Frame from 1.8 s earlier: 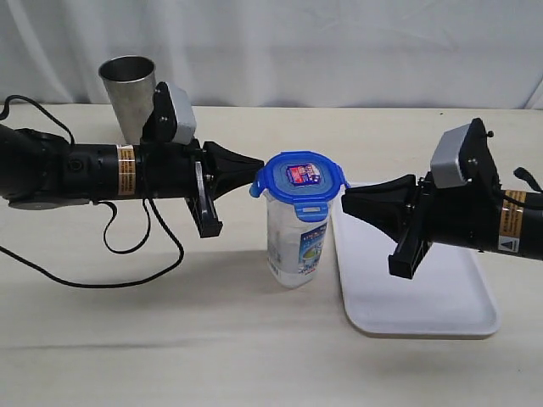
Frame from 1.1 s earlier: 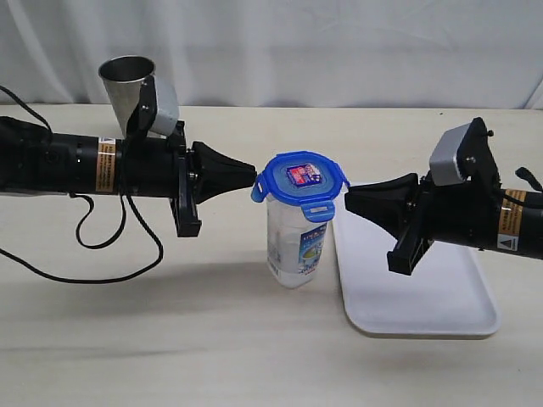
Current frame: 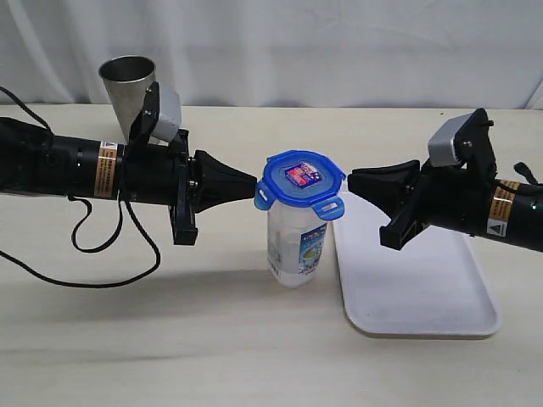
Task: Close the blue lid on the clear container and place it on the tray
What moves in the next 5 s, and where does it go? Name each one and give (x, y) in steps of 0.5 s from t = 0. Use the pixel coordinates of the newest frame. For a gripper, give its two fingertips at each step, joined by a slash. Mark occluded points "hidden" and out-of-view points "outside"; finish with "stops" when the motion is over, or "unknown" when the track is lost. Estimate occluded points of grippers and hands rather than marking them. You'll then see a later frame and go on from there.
robot's left gripper: (253, 189)/(253, 189) (250, 179)/(250, 179) (249, 191)/(249, 191) (251, 192)/(251, 192) (244, 180)/(244, 180) (252, 185)/(252, 185) (255, 194)/(255, 194) (253, 196)/(253, 196) (203, 175)/(203, 175) (199, 171)/(199, 171) (206, 168)/(206, 168)
robot's right gripper: (351, 180)/(353, 178) (350, 185)/(352, 183) (349, 184)/(351, 182) (349, 183)/(351, 181) (349, 183)/(351, 181) (349, 183)/(351, 181) (349, 183)/(351, 181) (349, 183)/(351, 181) (383, 140)/(386, 138) (290, 135)/(293, 133) (280, 177)/(283, 175)

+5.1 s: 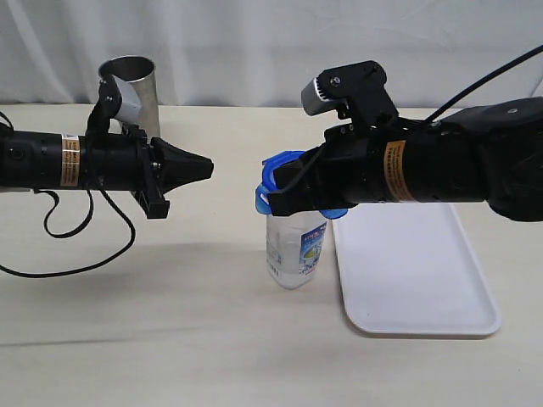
robot's left gripper: (209, 169)/(209, 169) (216, 173)/(216, 173) (246, 197)/(246, 197) (257, 187)/(257, 187) (254, 196)/(254, 196) (231, 208)/(231, 208) (229, 200)/(243, 236) (259, 211)/(279, 276) (281, 196)/(305, 256) (294, 204)/(317, 264) (298, 209)/(316, 257)
robot's right gripper: (279, 177)/(283, 175) (280, 175)/(283, 173) (305, 162)/(308, 159) (315, 160)/(319, 157) (312, 162)/(316, 159) (312, 162)/(315, 160) (312, 162)/(315, 160) (312, 162)/(315, 160) (309, 164)/(313, 162) (308, 165)/(312, 162) (310, 151)/(314, 148)

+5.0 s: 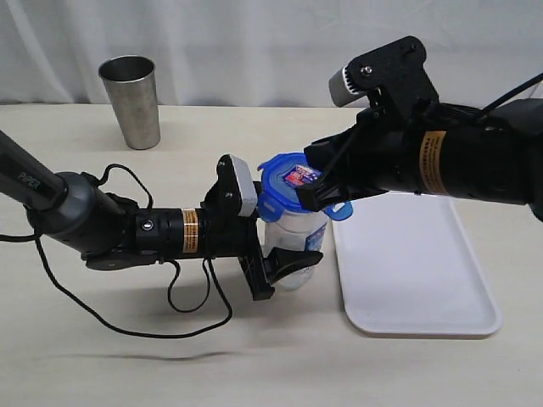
clear container with blue lid: (297, 219) (290, 219) (286, 220) (287, 221) (287, 221) (287, 218) (285, 217) (283, 219) stops
robot's left gripper: (298, 209)/(316, 257) (296, 216)/(310, 263) (292, 216)/(304, 263) (292, 219)/(304, 265) (292, 218)/(305, 263) (288, 216)/(302, 260) (286, 212)/(301, 255) (285, 212)/(298, 257) (285, 214)/(297, 260) stops
robot's right gripper: (310, 151)/(314, 148) (442, 65)/(480, 53) (258, 160)/(295, 130) (252, 209)/(284, 174) (254, 210)/(284, 175) (260, 216)/(283, 183) (266, 215)/(283, 181) (259, 227)/(279, 182) (288, 191)/(311, 138) (327, 211)/(319, 168) (320, 210)/(312, 170)

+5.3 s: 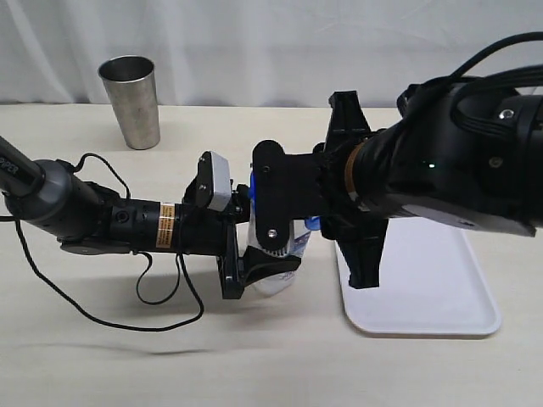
clear container with blue lid: (282, 222) (282, 223) (281, 223) (281, 223) (280, 223) (276, 223) (266, 220) (263, 217) (260, 215) (264, 216) (269, 218)
robot's left gripper: (287, 216)/(297, 263) (285, 217)/(295, 264) (286, 218)/(296, 265) (287, 219)/(296, 267) (287, 219)/(296, 267) (287, 220)/(295, 267) (282, 215)/(292, 260) (280, 213)/(291, 257) (279, 211)/(291, 252) (277, 210)/(289, 251) (283, 215)/(293, 258)
robot's right gripper: (329, 210)/(324, 170) (303, 229)/(296, 193) (303, 236)/(294, 189) (318, 220)/(312, 178) (320, 226)/(313, 190) (315, 232)/(307, 197) (299, 231)/(292, 200) (290, 232)/(285, 202) (282, 231)/(280, 201) (278, 227)/(276, 200) (278, 227)/(289, 187)

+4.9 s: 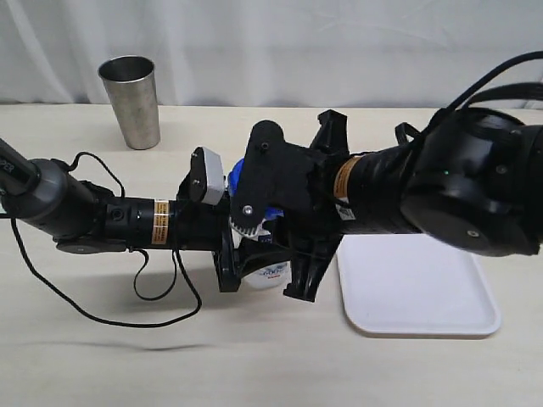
clear container with blue lid: (266, 217) (277, 224) (272, 224) (267, 221) (261, 218) (258, 216) (261, 221) stops
robot's left gripper: (280, 212)/(292, 253) (291, 218)/(297, 266) (290, 220)/(295, 267) (284, 216)/(291, 263) (277, 212)/(286, 257) (280, 209)/(283, 260) (273, 198)/(271, 250) stops
robot's right gripper: (276, 227)/(283, 188) (308, 148)/(335, 137) (293, 208)/(324, 204) (278, 210)/(305, 206) (264, 205)/(289, 204) (281, 209)/(310, 183) (276, 147)/(295, 108) (265, 234)/(261, 189) (253, 202)/(252, 158) (270, 215)/(266, 174) (267, 225)/(264, 190)

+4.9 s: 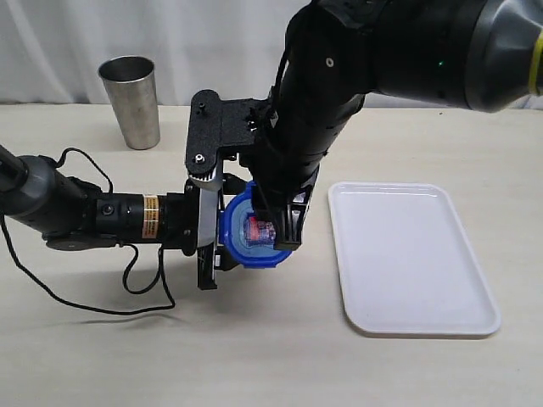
clear container with blue lid: (258, 222) (255, 223) (255, 229) (253, 196) (264, 188) (256, 138) (226, 98) (231, 91) (296, 126) (361, 161) (407, 171)
robot's left gripper: (271, 198)/(269, 249) (270, 197)/(267, 248) (268, 197)/(265, 251) (265, 180)/(278, 225) (264, 194)/(279, 227) (247, 122)/(264, 165) (232, 73)/(216, 118) (238, 67)/(212, 110) (270, 79)/(242, 121) (339, 141)/(343, 193) (400, 122)/(430, 159)
robot's right gripper: (268, 221)/(264, 186) (266, 227)/(263, 193) (270, 228)/(268, 199) (299, 103)/(317, 73) (400, 144)/(404, 139) (452, 166)/(457, 162) (461, 163)/(465, 158) (459, 167)/(463, 163) (457, 174)/(461, 169) stops

